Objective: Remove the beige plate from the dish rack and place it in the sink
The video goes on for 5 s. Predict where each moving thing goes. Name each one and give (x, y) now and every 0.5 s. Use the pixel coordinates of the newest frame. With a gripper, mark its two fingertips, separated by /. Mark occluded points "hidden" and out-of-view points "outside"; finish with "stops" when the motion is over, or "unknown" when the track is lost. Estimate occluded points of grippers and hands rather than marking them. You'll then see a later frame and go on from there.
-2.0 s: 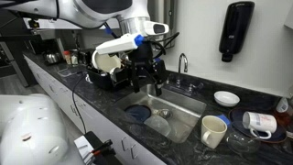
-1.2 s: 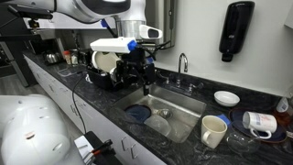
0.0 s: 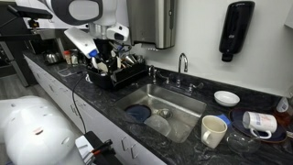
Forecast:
gripper: (111, 74)/(100, 63) (106, 69)/(94, 59) (94, 53)/(78, 46) (92, 50)/(76, 44) (94, 50)/(78, 45) (105, 58)/(93, 54) (102, 58)/(91, 52) (95, 60)/(85, 53) (95, 60)/(84, 53) (95, 59)/(83, 53) (93, 56)/(81, 51)

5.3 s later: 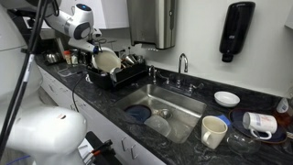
beige plate: (108, 62) (108, 62) (108, 62) (108, 62) (108, 62) (108, 62) (108, 62) (109, 64) (109, 63) (112, 60) (112, 56)
gripper: (95, 56)/(82, 52) (94, 56)/(82, 52) (96, 55)/(84, 52) (98, 56)/(86, 53) (100, 56)/(88, 54) (102, 57)/(91, 55) (102, 60)/(90, 57) (99, 60)/(93, 58) (98, 58)/(96, 58) (101, 53)/(100, 53) (103, 49)/(103, 49)

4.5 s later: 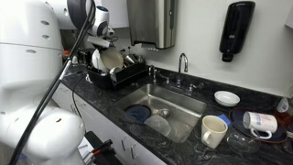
beige plate: (112, 60) (112, 56) (116, 52) (124, 53) (129, 62) (133, 71) (136, 82) (145, 90) (158, 97) (160, 109) (159, 116)
gripper: (101, 52)/(101, 52) (103, 49)/(102, 49) (106, 42)/(106, 42) (114, 42)/(114, 41) (119, 53)/(118, 53) (124, 63)/(124, 63) (128, 73)/(127, 73) (137, 80)/(137, 80) (152, 88)/(152, 88) (153, 99)/(153, 98) (152, 107)/(152, 107)

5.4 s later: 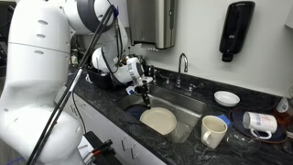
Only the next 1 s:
gripper: (149, 109)/(149, 108) (146, 101)/(143, 98) (139, 91)/(135, 86)

